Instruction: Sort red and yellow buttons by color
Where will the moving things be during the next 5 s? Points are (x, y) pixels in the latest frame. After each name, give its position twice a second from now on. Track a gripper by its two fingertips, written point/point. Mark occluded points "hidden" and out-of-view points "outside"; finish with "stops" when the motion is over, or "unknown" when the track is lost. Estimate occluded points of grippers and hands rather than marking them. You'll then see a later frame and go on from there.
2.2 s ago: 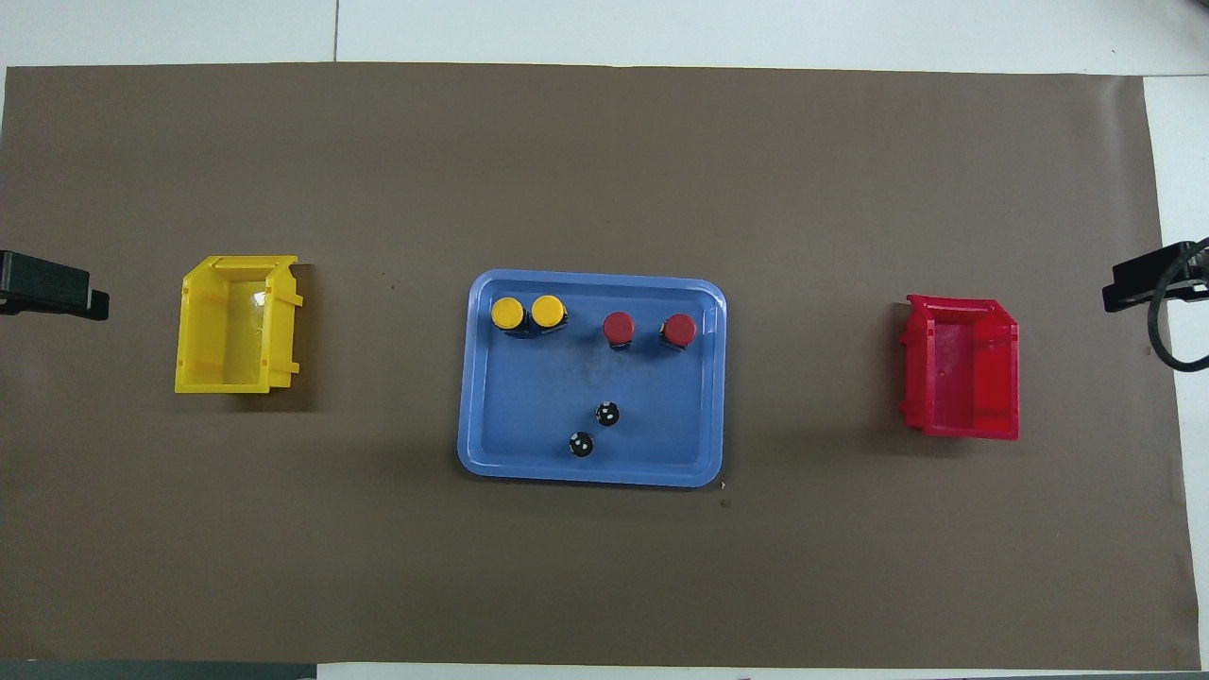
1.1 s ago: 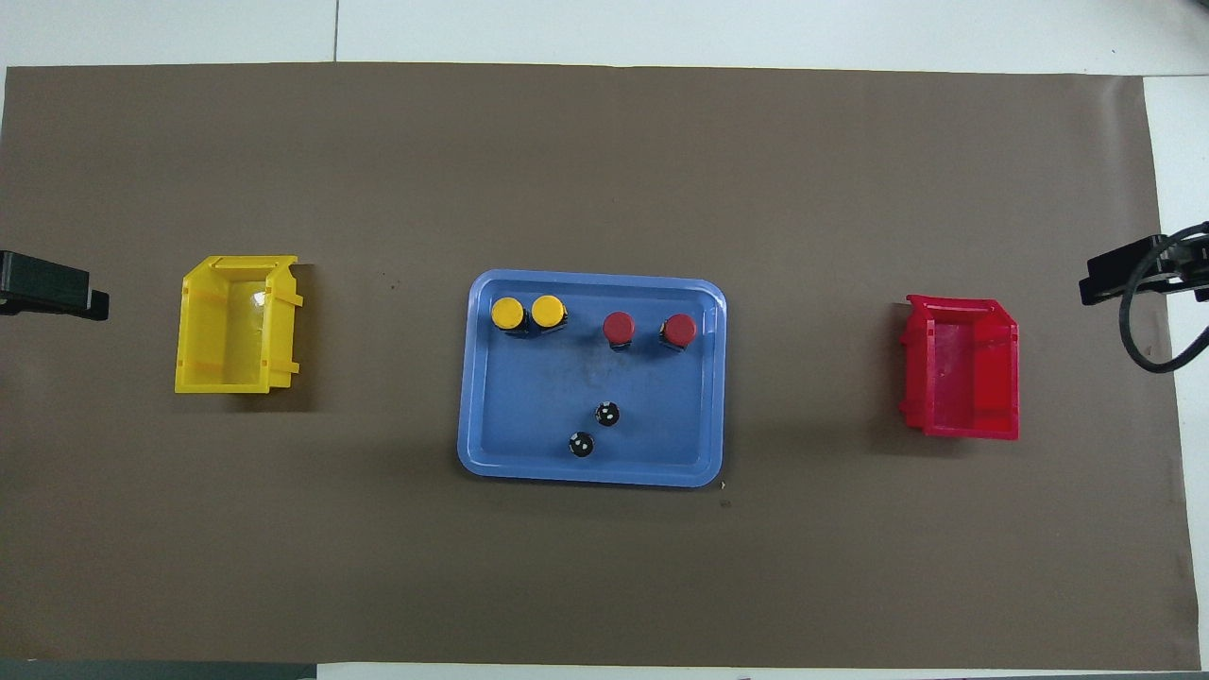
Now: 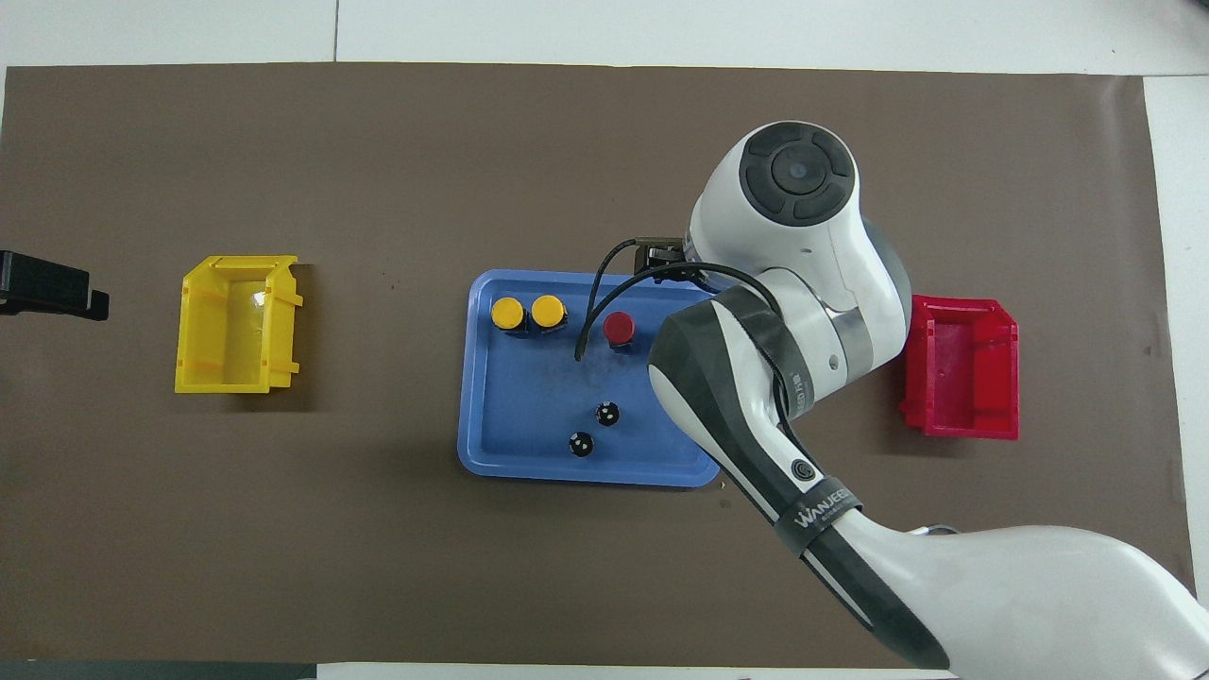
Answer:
red button: hidden (678, 331) hidden hidden hidden (988, 327) (985, 340) (979, 366) (977, 382) hidden hidden
robot's left gripper: (93, 305)/outside (93, 305)/outside (98, 312)/outside (74, 335)/outside (78, 336)/outside (327, 301)/(241, 316) (501, 290)/(440, 305) (513, 296)/(455, 311) (519, 311)/(465, 324) (515, 315)/(473, 326) (522, 318)/(493, 326)
robot's right gripper: (738, 281)/(663, 275) (725, 311)/(655, 308) (712, 331)/(650, 330) (708, 336)/(657, 335) (693, 332)/(667, 332) (866, 286)/(833, 284) (1036, 350)/(1004, 350) (992, 364)/(963, 364) (986, 376)/(958, 377) (981, 392)/(954, 392) (981, 393)/(943, 395)

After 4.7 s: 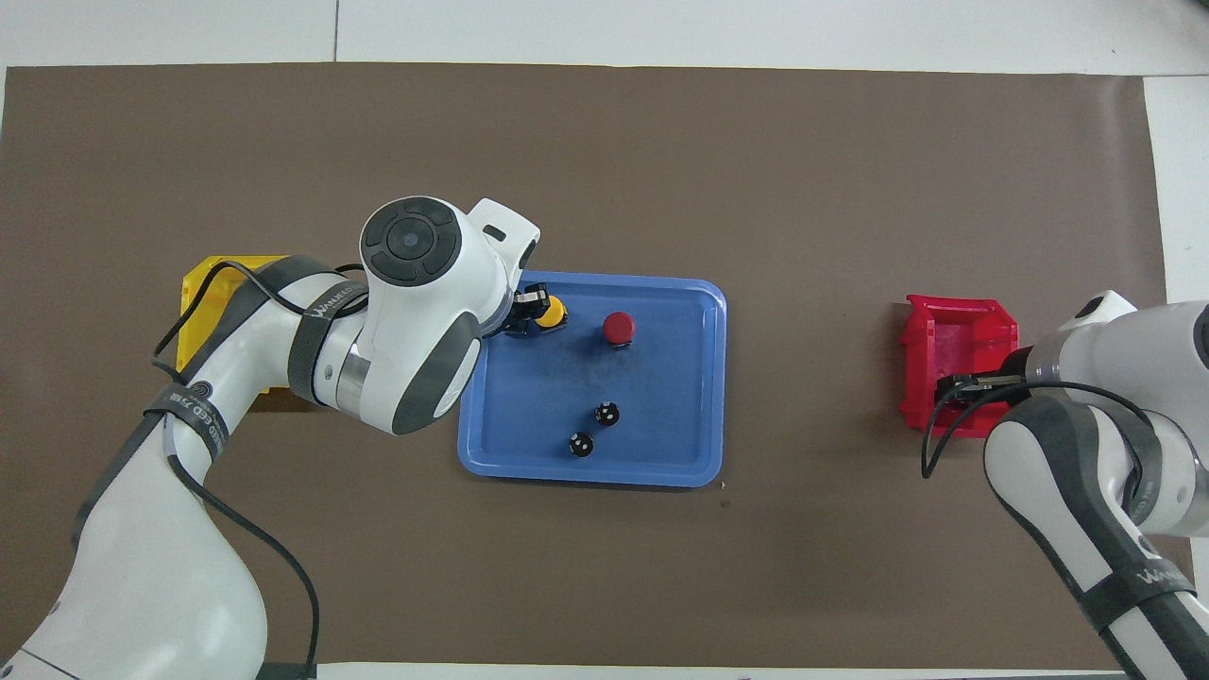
red button: (618, 331) (618, 331) (618, 331) (618, 331) (618, 331) hidden hidden hidden (975, 270) hidden (973, 334)
yellow button: (508, 314) (513, 317) (411, 318) (228, 304) (214, 327) (227, 335) (234, 340) (234, 340) (234, 340) hidden hidden
robot's left gripper: (518, 315)/(481, 325) (522, 317)/(492, 324) (415, 307)/(380, 316) (218, 296)/(182, 303) (212, 324)/(180, 333) (235, 339)/(204, 348) (221, 340)/(172, 352) (94, 348)/outside (94, 334)/outside (402, 308)/(317, 306) (555, 303)/(483, 303)
robot's right gripper: (977, 394)/(950, 394) (985, 392)/(940, 395) (997, 372)/(949, 377) (873, 267)/(787, 266) (666, 287)/(590, 286) (650, 311)/(581, 312) (652, 331)/(594, 333) (635, 333)/(610, 334) (870, 271)/(839, 273) (1006, 292)/(977, 296) (1000, 317)/(974, 321)

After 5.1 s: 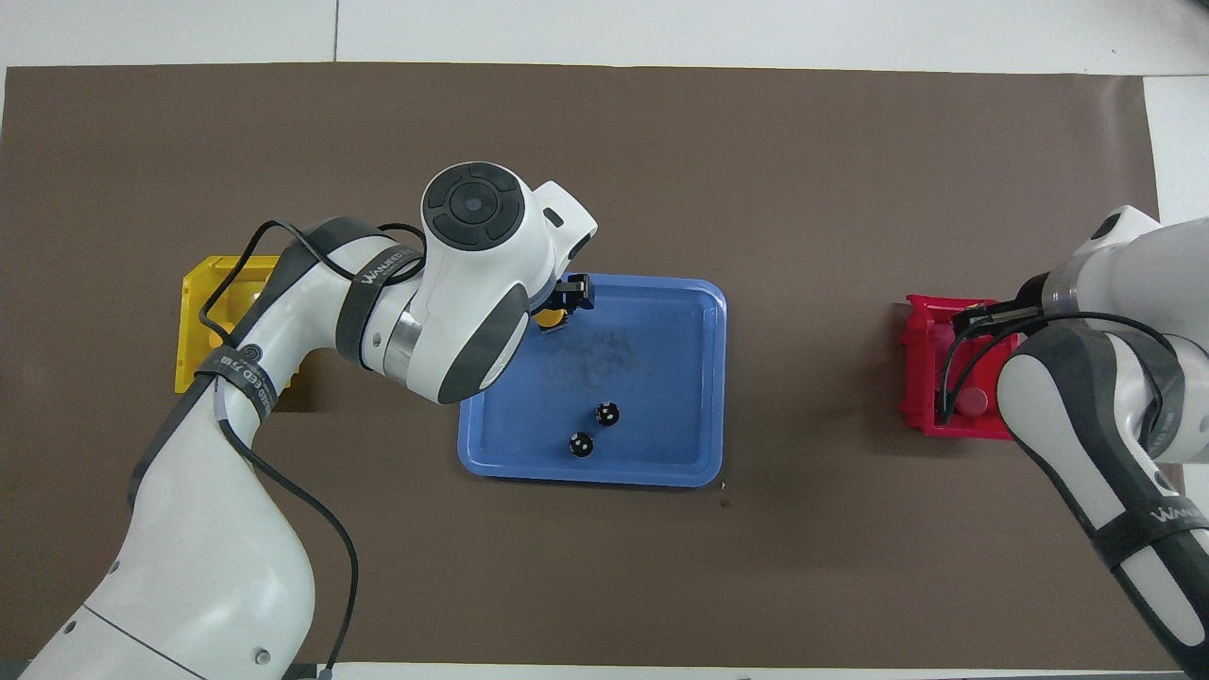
red button: (973, 334) (960, 344) hidden (952, 348) stops
yellow button: (548, 312) (548, 312) (541, 309) (434, 288) (232, 257) (222, 269) (233, 282) stops
robot's left gripper: (563, 302)/(494, 303) (561, 304)/(511, 307) (566, 310)/(536, 314) (441, 273)/(407, 280) (215, 245)/(180, 251) (223, 261)/(191, 263) (235, 276)/(205, 277) (236, 280)/(204, 282) (210, 279)/(170, 280) (139, 294)/(51, 293) (70, 322)/outside
robot's right gripper: (994, 324)/(967, 327) (974, 342)/(949, 346) (986, 340)/(938, 349) (1012, 319)/(956, 331) (1087, 280)/(1002, 299) (1183, 280)/(1081, 291) outside/(1130, 290) outside/(1137, 290) outside/(1131, 292) outside/(1120, 295) outside/(1119, 295)

